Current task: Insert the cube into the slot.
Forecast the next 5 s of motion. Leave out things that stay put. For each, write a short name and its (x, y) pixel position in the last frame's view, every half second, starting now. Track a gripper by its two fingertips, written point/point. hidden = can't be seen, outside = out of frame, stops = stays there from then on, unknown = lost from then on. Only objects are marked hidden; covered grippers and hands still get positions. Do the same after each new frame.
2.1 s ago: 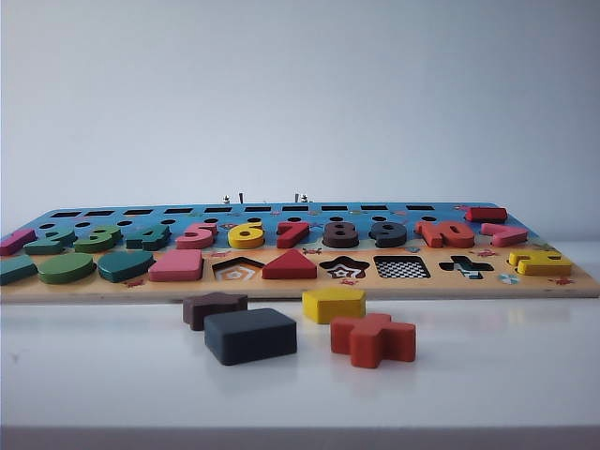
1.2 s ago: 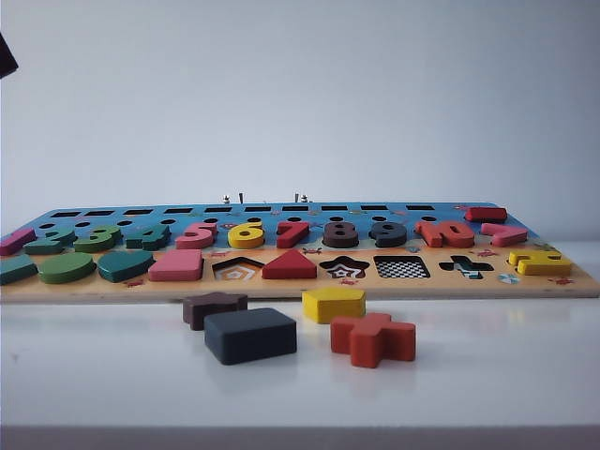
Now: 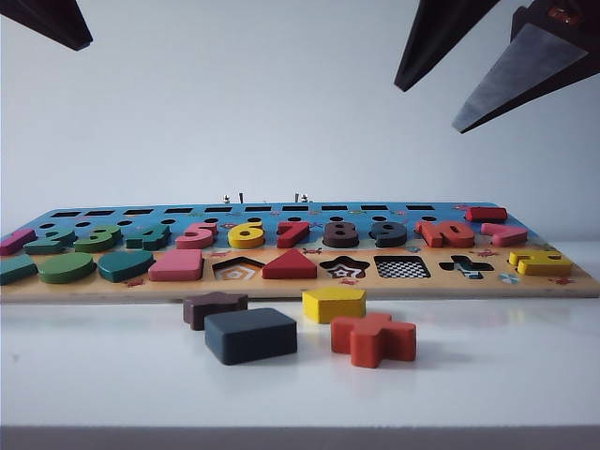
dark blue square block: (250, 335) (250, 335) (250, 335) (250, 335) (250, 335) (250, 335) (251, 335) (257, 333) (259, 288) (279, 169) (374, 153)
robot's left gripper: (106, 61)/(107, 61) (106, 62)/(107, 61) (106, 62)/(107, 61) (106, 61)/(107, 61) (107, 60)/(108, 60) (107, 60)/(108, 60) (107, 60)/(108, 60) (107, 60)/(108, 60) (107, 60)/(108, 60) (110, 59)/(110, 59) (133, 45)/(133, 44)
robot's right gripper: (393, 97)/(449, 138) (259, 83)/(344, 147) (148, 186)/(303, 244) (149, 300)/(307, 319) (138, 333)/(280, 340) (172, 345)/(282, 341) (174, 360)/(278, 353) (200, 362)/(262, 357) (205, 314)/(259, 312) (247, 184)/(265, 180) (362, 177)/(358, 162)

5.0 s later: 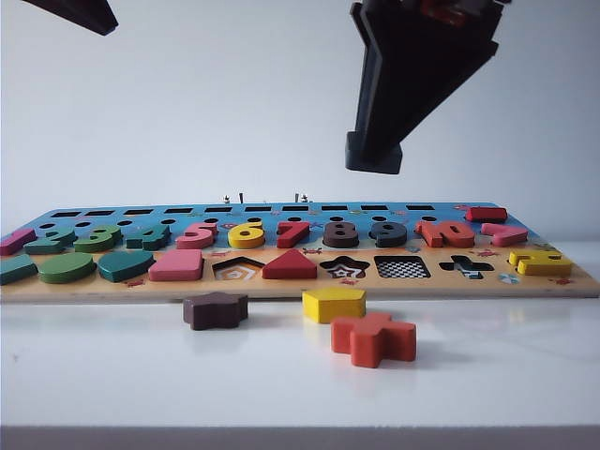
dark blue square block: (373, 153) (394, 165) (410, 214) (401, 230) (402, 241) (402, 245) (409, 257) (404, 254) (403, 253) (403, 254) (403, 260)
robot's right gripper: (356, 176)/(353, 162) (384, 190)/(375, 172) (401, 240)/(391, 220) (389, 252)/(380, 231) (390, 266)/(382, 245) (388, 266)/(380, 245) (399, 285)/(389, 262) (392, 280)/(383, 258) stops

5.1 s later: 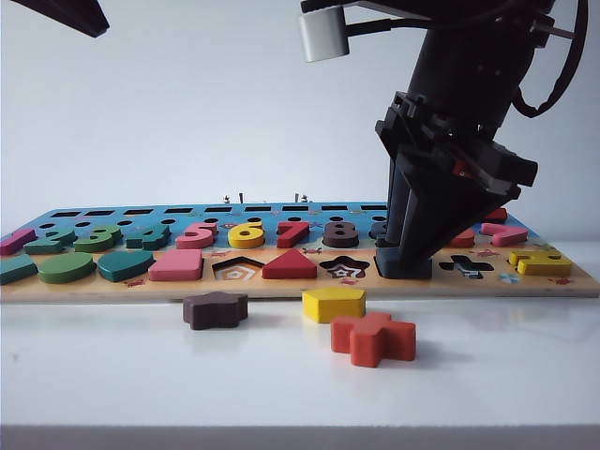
robot's left gripper: (124, 47)/(124, 47) (124, 47)/(124, 47) (124, 47)/(124, 47) (124, 47)/(124, 47) (124, 47)/(124, 47) (124, 47)/(124, 47) (77, 40)/(77, 40) outside outside outside outside
robot's right gripper: (396, 283)/(386, 255) (392, 281)/(385, 253) (392, 282)/(385, 254) (394, 284)/(387, 256) (396, 278)/(390, 251) (368, 178)/(380, 161) (372, 97)/(399, 89) (466, 101)/(501, 100) (572, 114)/outside outside outside

